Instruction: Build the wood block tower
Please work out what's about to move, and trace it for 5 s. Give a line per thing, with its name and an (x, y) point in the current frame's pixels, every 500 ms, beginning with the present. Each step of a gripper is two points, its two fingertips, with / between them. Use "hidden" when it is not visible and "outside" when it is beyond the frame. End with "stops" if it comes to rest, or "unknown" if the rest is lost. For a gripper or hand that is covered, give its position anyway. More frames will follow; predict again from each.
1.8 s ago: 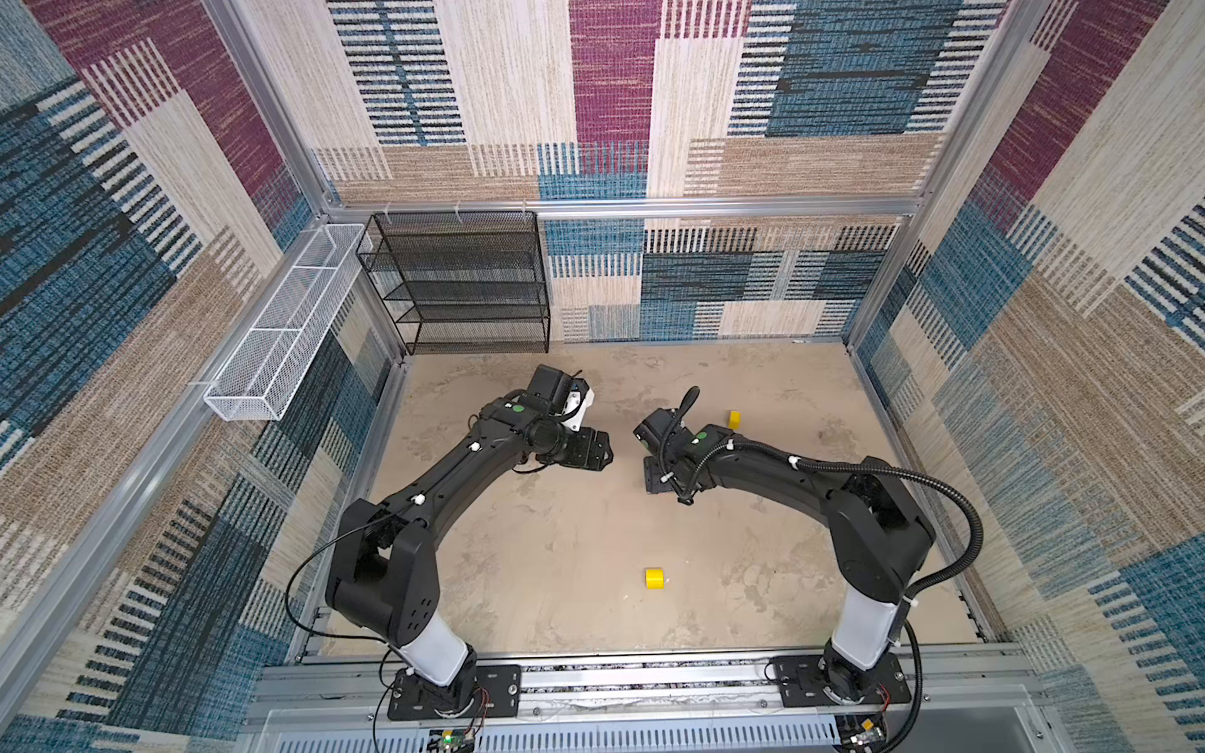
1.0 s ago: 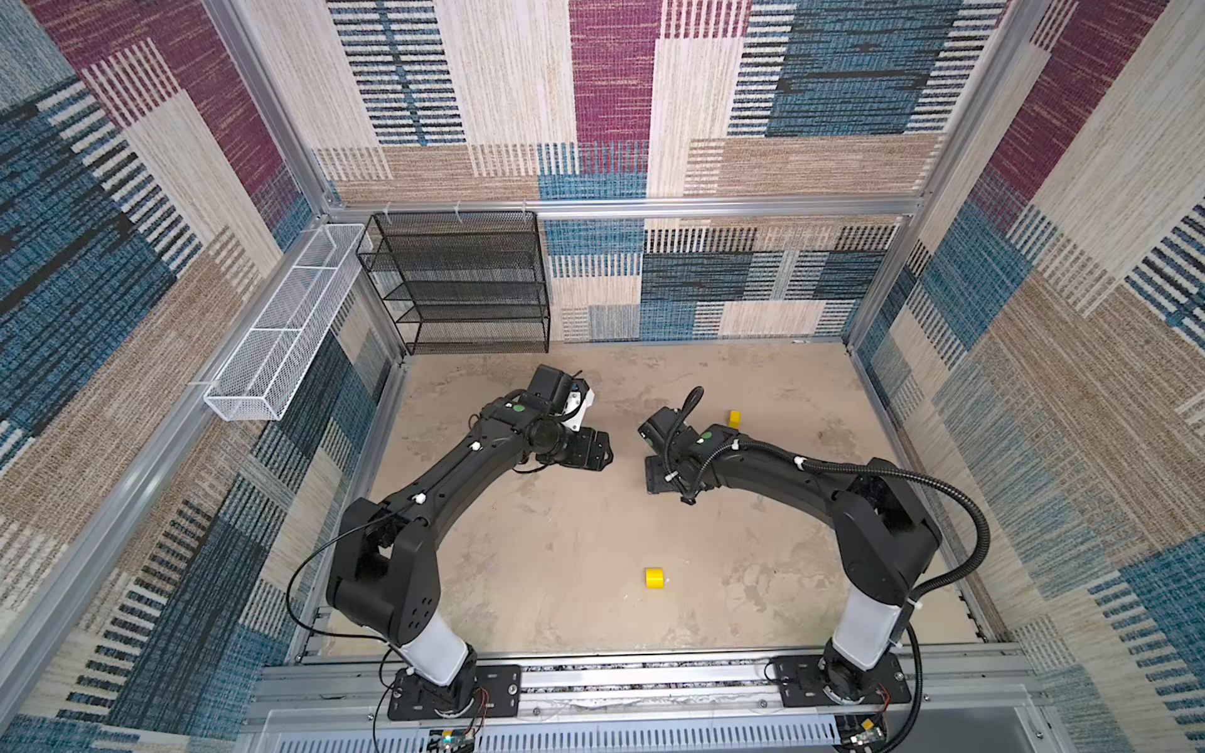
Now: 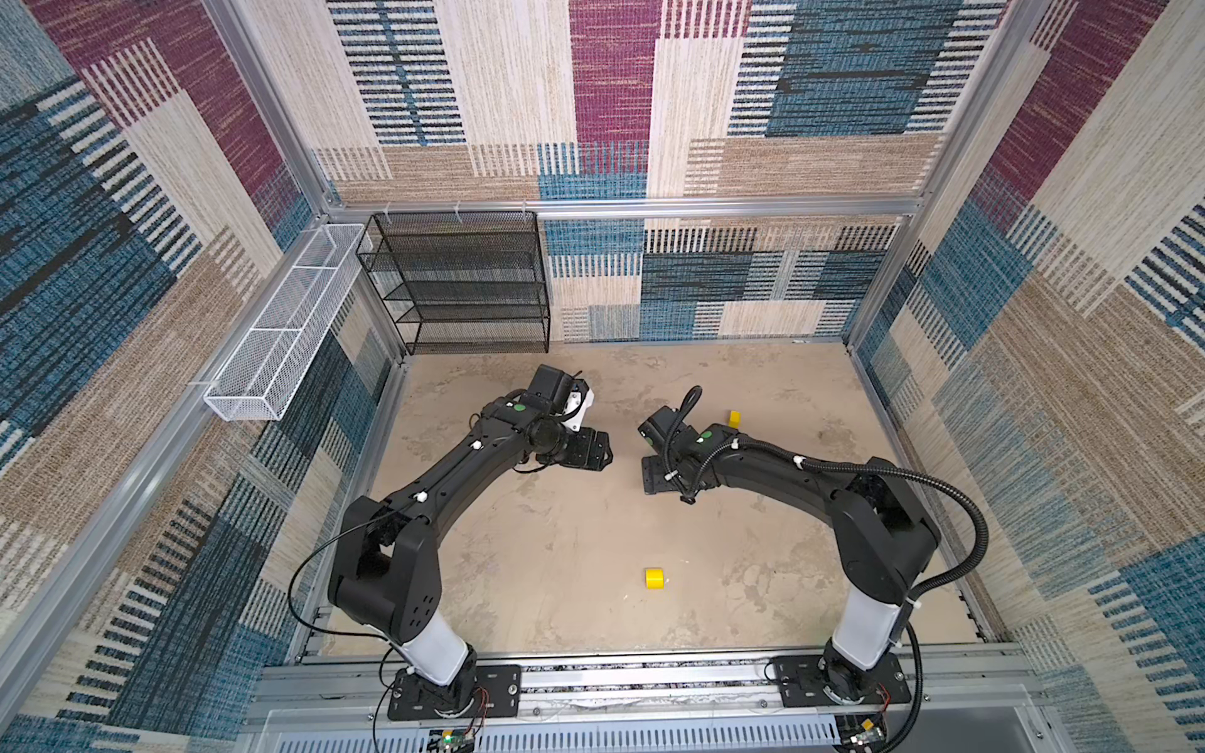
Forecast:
robot's left gripper: (574, 455)/(610, 459) (574, 455)/(610, 458) (574, 456)/(610, 459) (574, 456)/(610, 458) (571, 452)/(608, 455) (556, 438)/(594, 443) (568, 438)/(606, 446) (621, 426)/(656, 435) (635, 446)/(668, 452) stops
robot's right gripper: (652, 479)/(691, 475) (654, 478)/(690, 475) (650, 478)/(691, 475) (649, 477)/(691, 473) (648, 468)/(695, 465) (653, 446)/(694, 445) (690, 421)/(723, 423) (739, 402)/(765, 407) (736, 412)/(755, 415) (728, 409)/(743, 411) (730, 416)/(741, 416)

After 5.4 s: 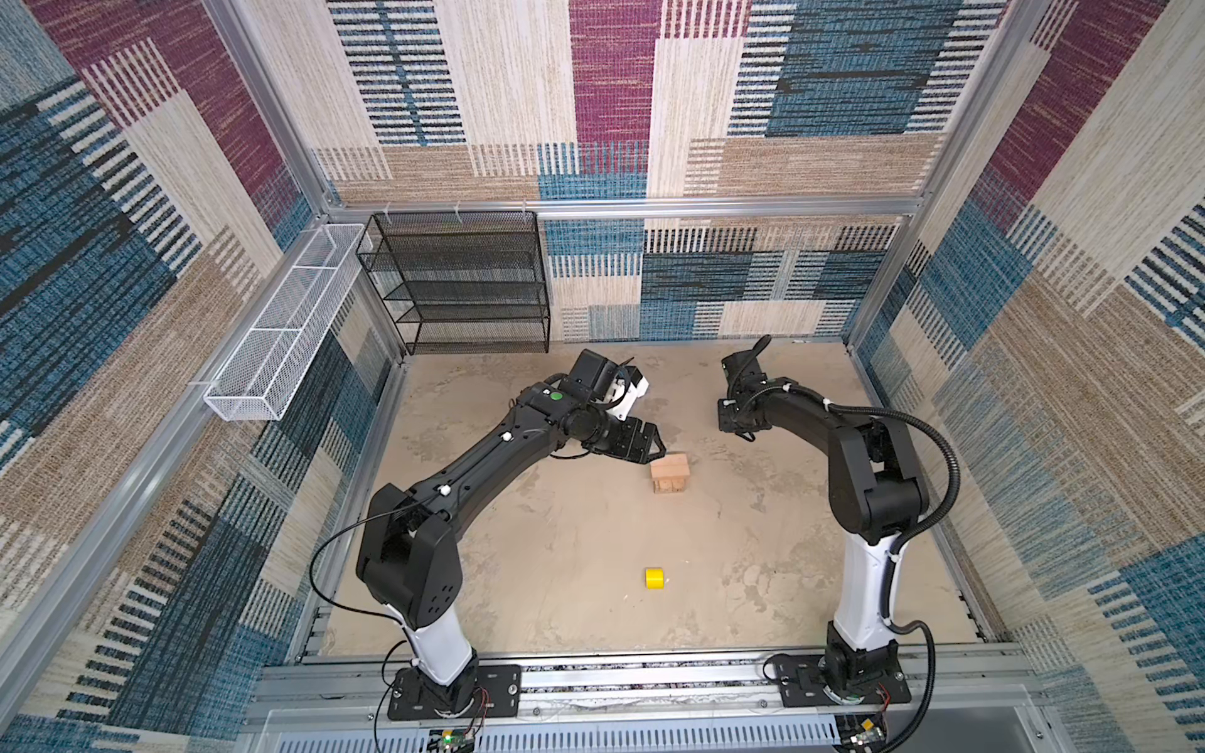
yellow printed cube: hidden hidden hidden hidden (736, 478) (733, 499) (738, 505) (738, 505) (738, 505) (738, 505) hidden
robot's left gripper: (630, 447)/(664, 453) (629, 446)/(663, 452) (629, 447)/(663, 453) (629, 447)/(663, 453) (628, 447)/(663, 453) (629, 447)/(663, 453) (629, 447)/(663, 454) (622, 438)/(658, 447) (601, 461)/(636, 481) stops
robot's right gripper: (733, 421)/(741, 421) (741, 450)/(749, 448) (730, 455)/(751, 451) (743, 457)/(749, 457) (735, 474)/(742, 476) (731, 499)/(737, 501) (731, 494)/(754, 504) (733, 485)/(757, 493) (730, 495)/(753, 502) stops

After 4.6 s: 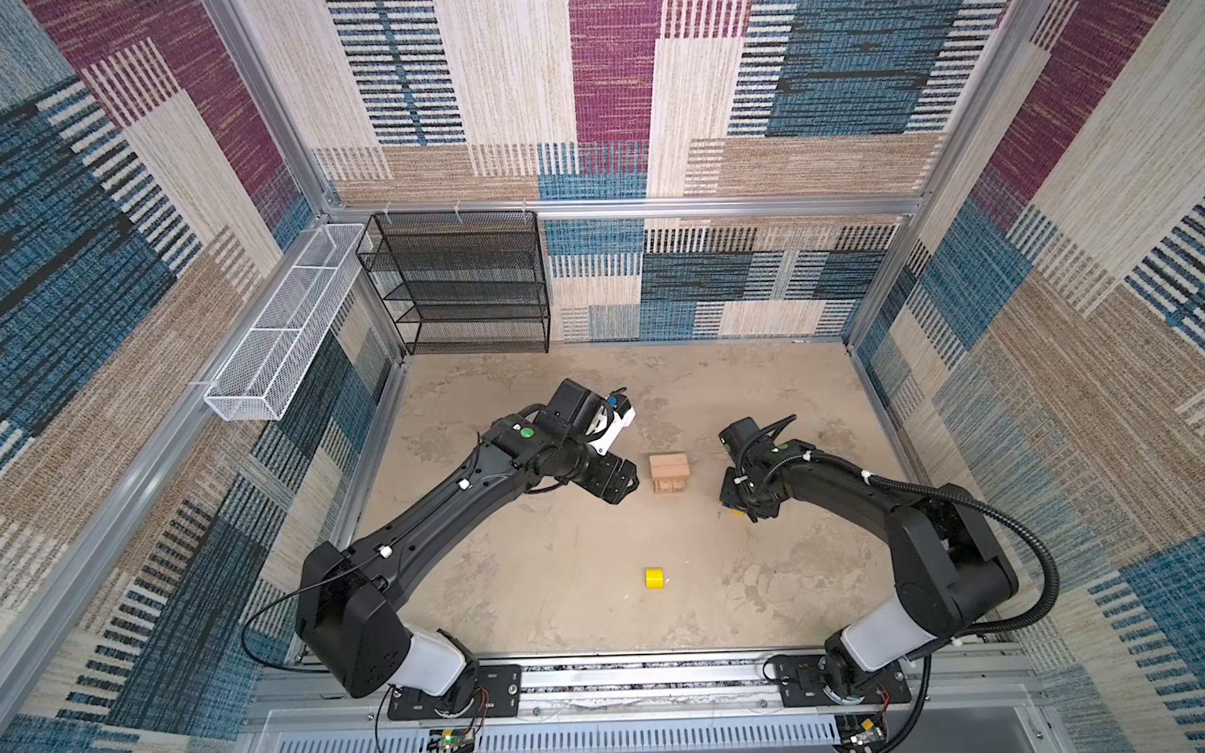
robot's left gripper: (602, 465)/(637, 485) (602, 468)/(637, 488) (600, 466)/(635, 486) (594, 462)/(630, 481) (579, 454)/(616, 469) stops
robot's right gripper: (730, 501)/(749, 507) (732, 503)/(746, 507) (732, 494)/(746, 496) (725, 460)/(740, 461) (677, 461)/(691, 460) (663, 463)/(677, 462) (658, 464)/(672, 463) stops

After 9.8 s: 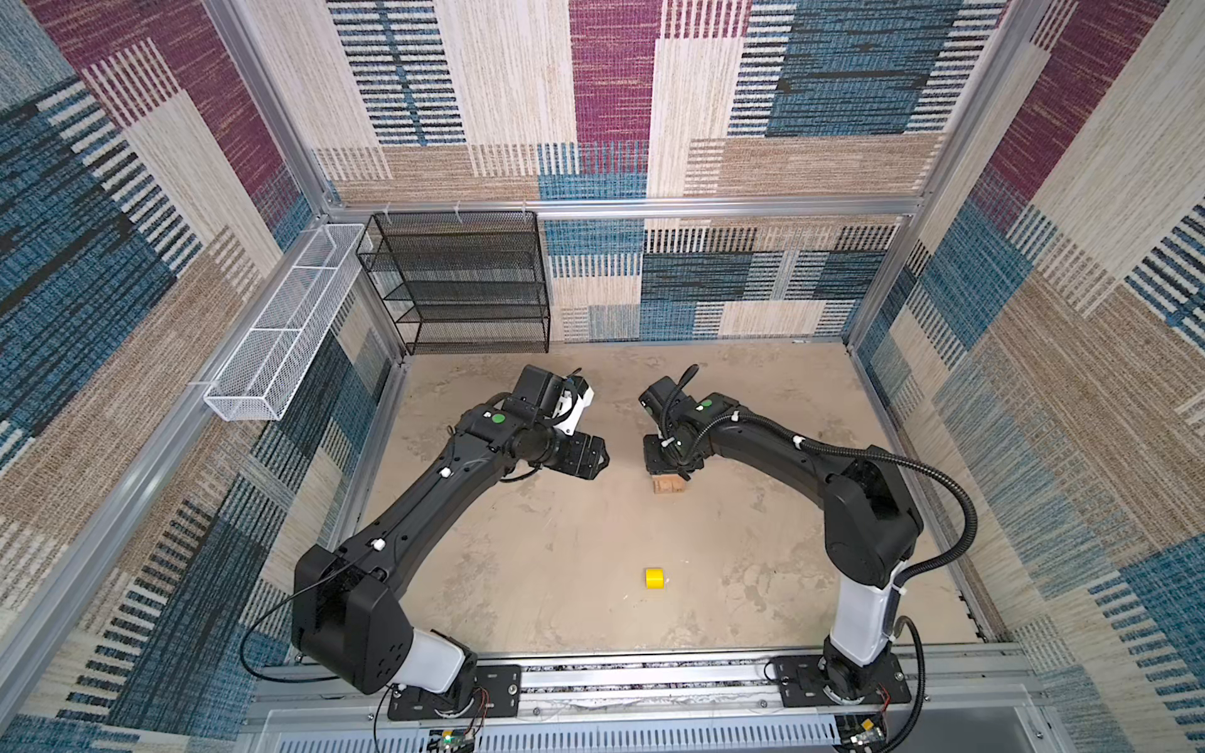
small plain wooden cube: hidden hidden hidden (537, 448) (537, 448) (537, 448) hidden hidden hidden (597, 380) (599, 389)
robot's left gripper: (569, 452)/(607, 461) (566, 451)/(604, 460) (535, 443)/(574, 449) (518, 442)/(555, 439) (521, 452)/(549, 447) (523, 452)/(547, 450) (532, 455)/(546, 455) (531, 442)/(545, 442) (588, 389)/(596, 392) (600, 372)/(598, 380) (602, 390)/(598, 402)
robot's right gripper: (650, 466)/(668, 466) (645, 461)/(671, 460) (642, 437)/(675, 434) (640, 424)/(670, 420) (641, 424)/(670, 420) (641, 422)/(670, 418) (642, 426)/(670, 422) (647, 418)/(675, 415) (657, 400)/(681, 377) (640, 408)/(651, 380) (620, 400)/(624, 378)

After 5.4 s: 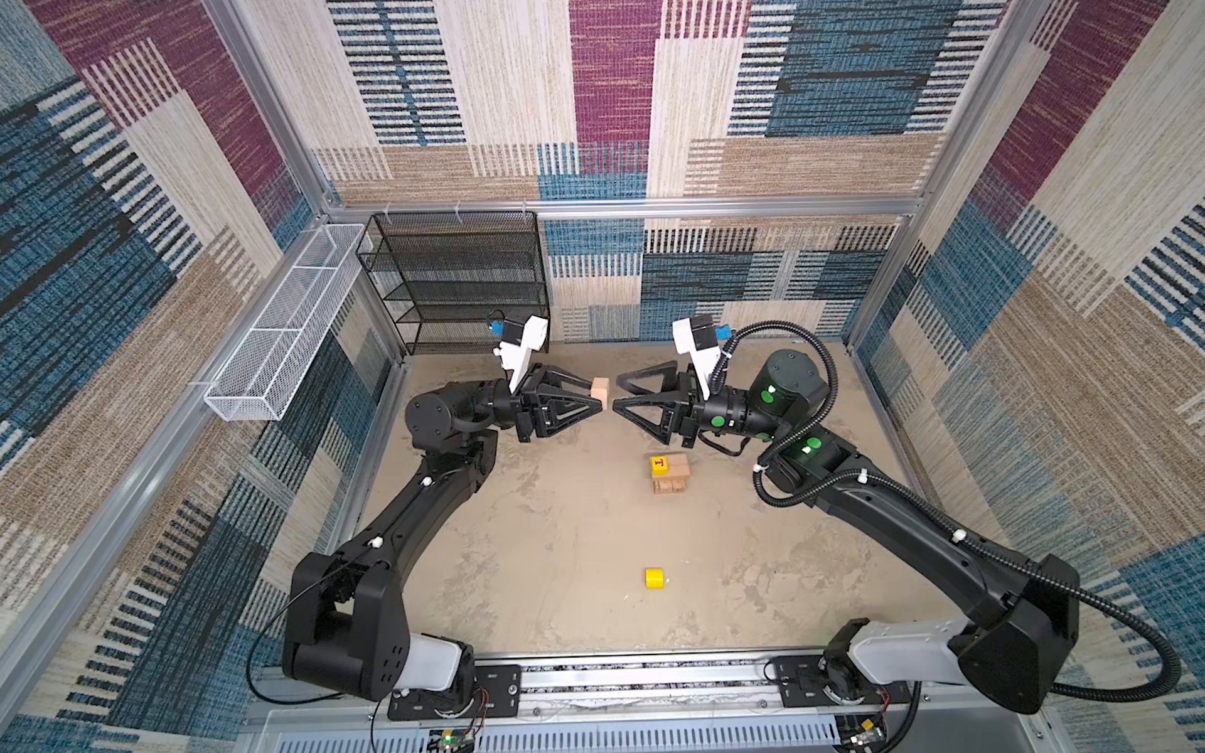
small plain wooden cube: (601, 392) (602, 392) (602, 392) (602, 392) (602, 392) (623, 371) (640, 354) hidden hidden hidden hidden
robot's left gripper: (604, 393)/(601, 404) (606, 393)/(602, 405) (606, 394)/(602, 406) (606, 396)/(602, 408) (600, 386)/(596, 400) (584, 366)/(582, 379) (559, 375)/(575, 373) (567, 413)/(585, 413) (580, 431)/(598, 434) (582, 437)/(600, 440) (585, 443)/(602, 446)
robot's right gripper: (615, 403)/(618, 381) (608, 399)/(611, 380) (604, 397)/(606, 382) (602, 397)/(604, 385) (604, 391)/(607, 381) (618, 371)/(624, 363) (643, 364)/(656, 361) (668, 425)/(682, 424) (682, 441)/(695, 440) stops

